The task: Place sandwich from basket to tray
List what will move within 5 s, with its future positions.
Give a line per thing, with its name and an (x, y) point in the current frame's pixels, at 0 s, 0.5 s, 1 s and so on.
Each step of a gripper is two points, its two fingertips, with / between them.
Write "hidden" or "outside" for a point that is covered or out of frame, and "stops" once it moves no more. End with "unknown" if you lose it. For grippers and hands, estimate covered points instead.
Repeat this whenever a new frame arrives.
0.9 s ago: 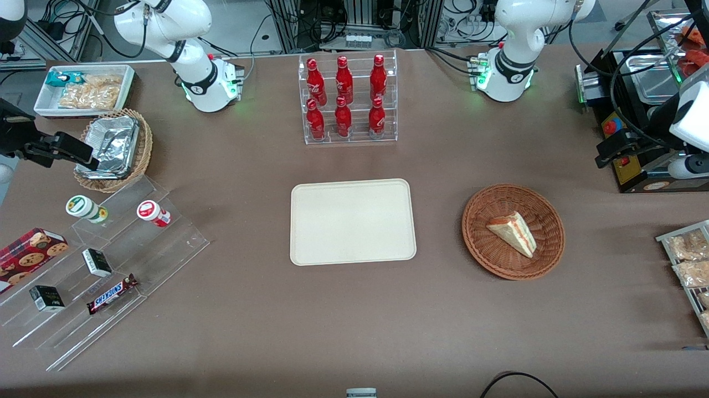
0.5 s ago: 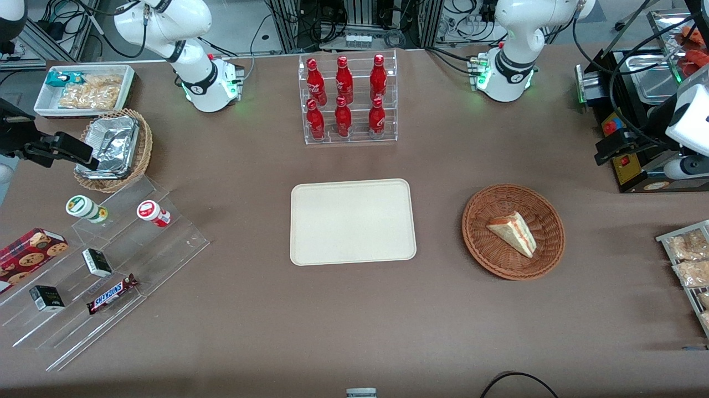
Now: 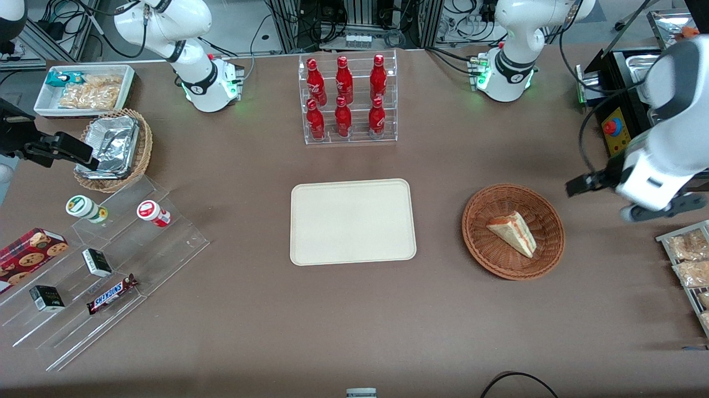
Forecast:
triangular sandwich: (514, 233) (514, 233) (514, 233) (514, 233) (523, 232) (468, 231) (409, 230) (377, 228) (355, 224) (351, 217) (350, 216)
gripper: (569, 193)/(607, 184) (521, 225)/(544, 203) (510, 229)/(525, 205) (503, 233)/(516, 212) (516, 229)/(520, 221) (497, 208)/(502, 204) (401, 209)/(406, 207) (363, 211)/(367, 210) (353, 210)/(358, 209) (346, 203)/(356, 202) (347, 199)/(378, 192)

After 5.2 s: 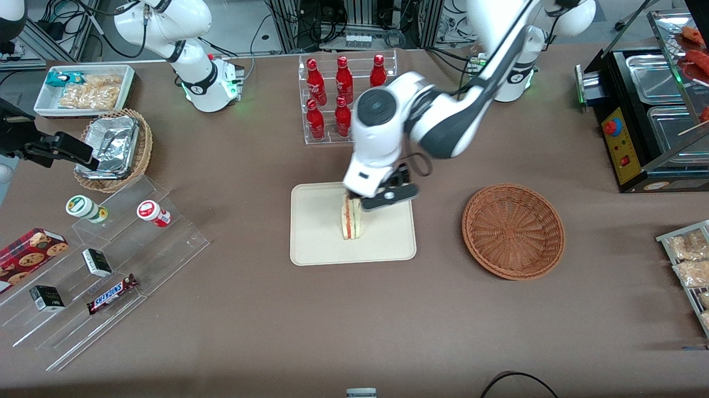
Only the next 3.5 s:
gripper: (363, 200)/(396, 190) (461, 187)/(494, 167) (543, 165)/(583, 152) (582, 150)/(627, 144) (577, 151)/(622, 148) (578, 159)/(625, 157) (575, 162)/(622, 161) (583, 162)/(630, 160)

